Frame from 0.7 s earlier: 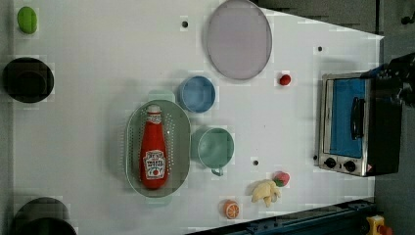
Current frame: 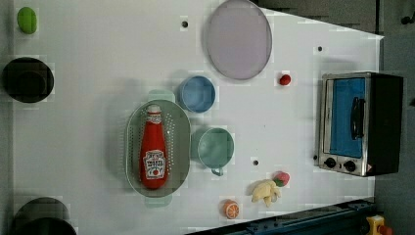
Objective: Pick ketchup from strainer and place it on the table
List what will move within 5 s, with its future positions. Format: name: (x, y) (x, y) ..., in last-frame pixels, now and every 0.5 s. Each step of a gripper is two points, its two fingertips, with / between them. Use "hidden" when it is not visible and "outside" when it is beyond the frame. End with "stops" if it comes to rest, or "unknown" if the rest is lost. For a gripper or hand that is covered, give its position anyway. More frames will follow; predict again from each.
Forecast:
red ketchup bottle: (154, 149) (154, 149) (154, 149) (154, 149) (154, 149) (154, 146) (154, 143) (161, 142) (178, 143) (211, 128) (266, 92)
black robot gripper: outside outside outside (172, 172)/(177, 177) (154, 171)/(159, 175) (148, 167)/(153, 166) (143, 163)/(147, 157) (148, 162)/(152, 155) (163, 165)/(168, 158) (196, 149)/(200, 144) (250, 108)/(254, 110)

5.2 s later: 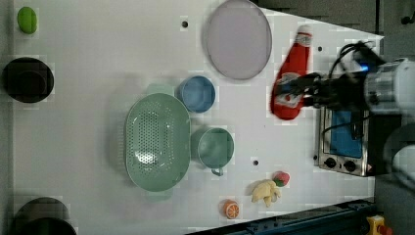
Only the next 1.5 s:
red ketchup bottle: (292, 76) (332, 77) (320, 102) (298, 109)
black robot gripper: (275, 90)/(279, 95) (319, 86)/(324, 92) (309, 107)/(313, 113) (287, 116)/(291, 120)

